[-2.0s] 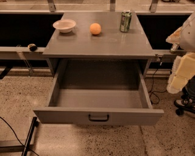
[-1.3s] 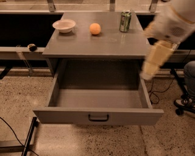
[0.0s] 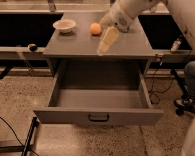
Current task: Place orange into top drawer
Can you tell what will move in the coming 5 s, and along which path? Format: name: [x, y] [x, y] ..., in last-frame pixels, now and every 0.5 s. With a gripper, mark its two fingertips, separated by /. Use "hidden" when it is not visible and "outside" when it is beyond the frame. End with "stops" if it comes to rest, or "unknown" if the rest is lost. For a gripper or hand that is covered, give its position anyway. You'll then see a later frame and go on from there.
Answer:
robot gripper: [100, 54]/[98, 24] [103, 62]/[107, 32] [105, 65]/[111, 34] [105, 55]/[116, 25] [108, 39]/[123, 12] [106, 34]/[121, 13] [105, 33]/[120, 14] [95, 33]/[109, 18] [86, 32]/[101, 19] [86, 34]/[103, 20] [86, 34]/[101, 21]

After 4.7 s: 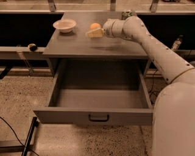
orange: [95, 29] [95, 29] [95, 29] [95, 29] [95, 29] [91, 29] [90, 25] [92, 23] [106, 30] [118, 42] [120, 53]
robot gripper: [87, 35]/[103, 21] [85, 34]/[101, 21] [84, 32]/[98, 20] [84, 32]/[97, 21] [85, 33]/[95, 23] [87, 31]/[91, 25] [85, 28]/[89, 20] [88, 28]/[92, 18] [101, 36]/[105, 24] [113, 47]/[118, 36] [115, 58]/[119, 47]

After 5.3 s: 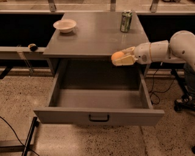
orange: [118, 58] [112, 69] [108, 78] [107, 81] [107, 85] [107, 89] [107, 90] [113, 90] [121, 91] [130, 92] [133, 93]
robot gripper: [113, 63]/[117, 52] [108, 75]/[111, 63] [105, 84]/[107, 72] [104, 87]/[106, 74] [104, 91]/[106, 78] [104, 95]/[106, 83] [105, 96]/[106, 84] [107, 101]/[109, 78] [109, 102]/[112, 75] [112, 102]/[114, 73] [119, 101]/[122, 70]

